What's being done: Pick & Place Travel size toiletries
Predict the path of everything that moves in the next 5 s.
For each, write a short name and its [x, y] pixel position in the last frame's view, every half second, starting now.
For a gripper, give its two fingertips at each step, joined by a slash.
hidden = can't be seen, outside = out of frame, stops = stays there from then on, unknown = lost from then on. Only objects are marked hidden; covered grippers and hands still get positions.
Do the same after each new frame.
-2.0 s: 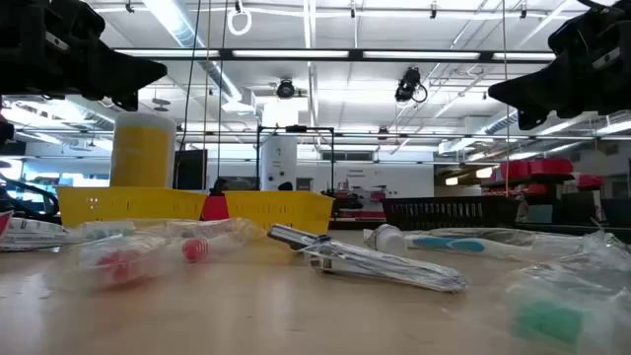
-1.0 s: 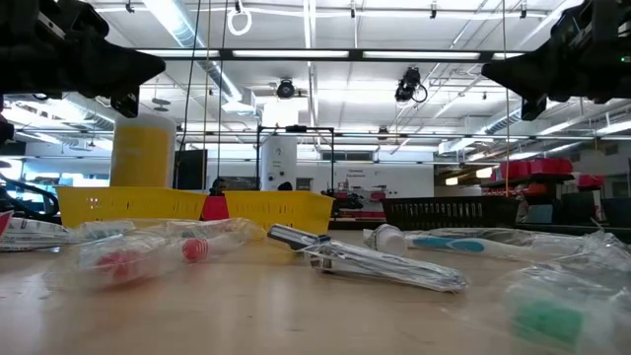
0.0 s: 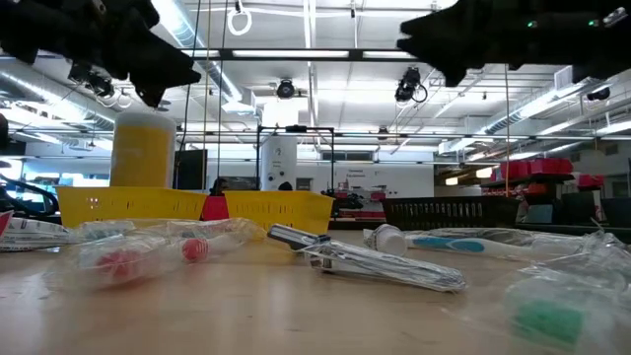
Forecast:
white toothpaste tube: [37, 235] [37, 235] [37, 235] [37, 235] [38, 234] [55, 198] [107, 159] [133, 157] hidden hidden hidden
robot's left gripper: [200, 79]/[193, 65] [153, 102]/[143, 82] [18, 191]/outside outside outside [40, 215]/[34, 212] [115, 157]/[114, 155] [132, 168]/[130, 169] [134, 189]/[134, 191] [123, 213]/[121, 218] [176, 162]/[177, 159]
robot's right gripper: [397, 31]/[394, 46] [376, 91]/[374, 104] [377, 97]/[374, 108] [377, 98]/[374, 108] [377, 98]/[374, 108] [377, 98]/[374, 108] [376, 99]/[374, 108] [376, 99]/[374, 108] [376, 98]/[374, 106] [376, 98]/[374, 105] [372, 94]/[373, 102]

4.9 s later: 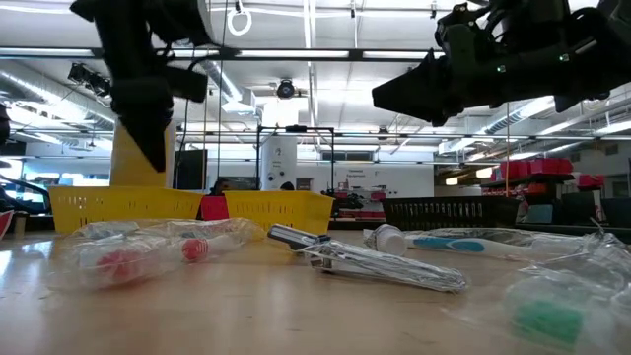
wrapped white and blue toothbrush: [158, 233] [158, 233] [158, 233] [164, 233] [177, 180] [202, 135] [232, 149] [251, 172] [252, 183] hidden hidden
robot's left gripper: [162, 170]/[162, 170] [202, 169]/[202, 161] [193, 234]/[192, 232] [191, 249]/[191, 249] [196, 191]/[195, 191] [212, 131]/[212, 132] [256, 146]/[258, 147] [253, 181]/[256, 182] [253, 195]/[257, 197] [251, 195]/[258, 199] [241, 158]/[247, 161]
robot's right gripper: [372, 93]/[373, 101] [372, 95]/[373, 103] [372, 101]/[374, 111] [373, 105]/[375, 115] stops

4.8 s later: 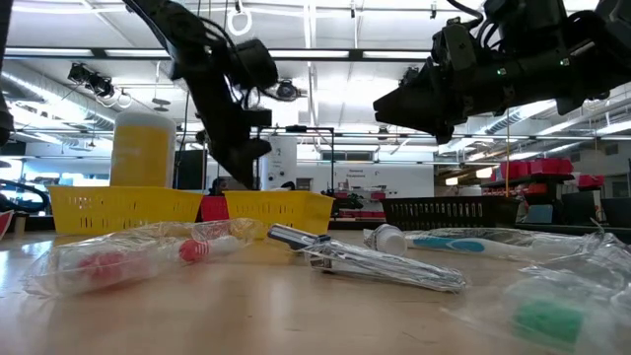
clear-wrapped toiletry item: [552, 241] [552, 241] [552, 241] [552, 241] [552, 241] [552, 241] [552, 241] [552, 241] [550, 240] [545, 240] [428, 169]
robot's left gripper: [243, 180]/[250, 185] [234, 124]/[237, 124] [207, 122]/[206, 117] [208, 127]/[203, 119] [208, 128]/[205, 120] [210, 129]/[207, 122] stops
robot's right gripper: [373, 107]/[375, 116] [373, 103]/[375, 117] [374, 96]/[373, 111] [364, 77]/[358, 92] [438, 112]/[421, 129] [550, 196]/[518, 204] [565, 240]/[534, 238] [543, 240]/[510, 231] [550, 260]/[522, 252] [531, 254]/[522, 253] [370, 107]/[368, 110]

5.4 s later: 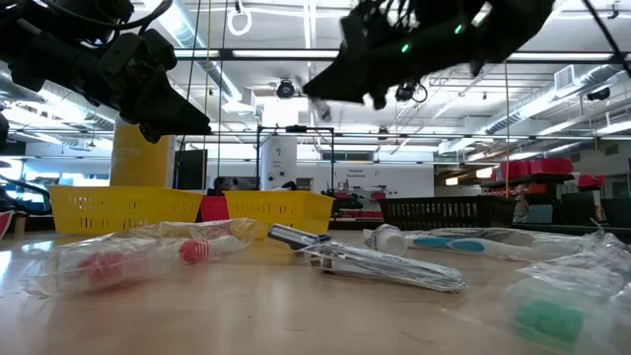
clear-wrapped toiletry item: [315, 100] [299, 168] [304, 185] hidden hidden hidden hidden hidden hidden hidden hidden
robot's left gripper: [210, 130]/[209, 123] [210, 130]/[209, 123] [210, 130]/[209, 123] [210, 130]/[209, 123] [210, 130]/[209, 123] [218, 112]/[216, 105] [216, 117]/[214, 109] stops
robot's right gripper: [302, 93]/[305, 96] [291, 163]/[295, 164] [300, 183]/[303, 184] [302, 191]/[309, 191] [298, 138]/[304, 145] [332, 157]/[333, 166] [346, 155]/[346, 169] [356, 150]/[351, 165] [384, 153]/[361, 163] [387, 141]/[363, 161] [364, 113]/[345, 142]

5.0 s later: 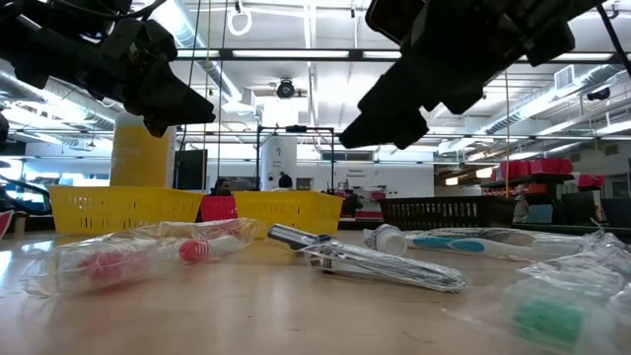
dark disposable razor: [310, 244] [310, 244] [310, 244] [310, 244] [310, 244] [310, 244] [310, 244] [307, 244] [304, 227] [376, 135] [432, 185]
small white-capped tube: [385, 241] [385, 241] [387, 241] [393, 241] [399, 241] stops
robot's right gripper: [364, 113]/[345, 142] [330, 156]/[320, 163] [317, 173]/[303, 173] [312, 227]/[294, 220] [334, 239]/[310, 232] [294, 210]/[281, 198] [327, 252]/[308, 239] [336, 258]/[326, 253] [316, 224]/[312, 223] [383, 139]/[382, 139] [440, 187]/[443, 187]

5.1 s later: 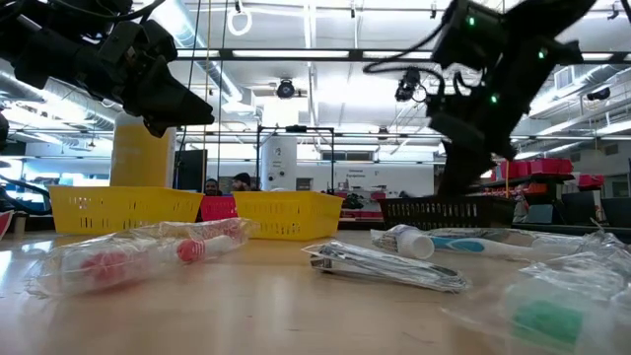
red and white toothpaste tube: [2, 225] [2, 225] [2, 225] [2, 225] [2, 225] [2, 225] [2, 225] [3, 227] [6, 241] [77, 229] [149, 206]
robot's left gripper: [214, 120]/[212, 111] [214, 120]/[212, 112] [214, 120]/[212, 112] [215, 114]/[212, 103] [208, 72]/[200, 53] [198, 79]/[191, 64] [20, 145]/[10, 97] outside outside [92, 247]/[94, 243] [195, 174]/[197, 171]
robot's right gripper: [443, 198]/[445, 198] [447, 210]/[452, 210] [406, 152]/[407, 156] [377, 95]/[376, 106] [375, 93]/[373, 110] [376, 95]/[372, 109] [375, 93]/[370, 105] [377, 90]/[370, 102] [376, 83]/[367, 91] stops

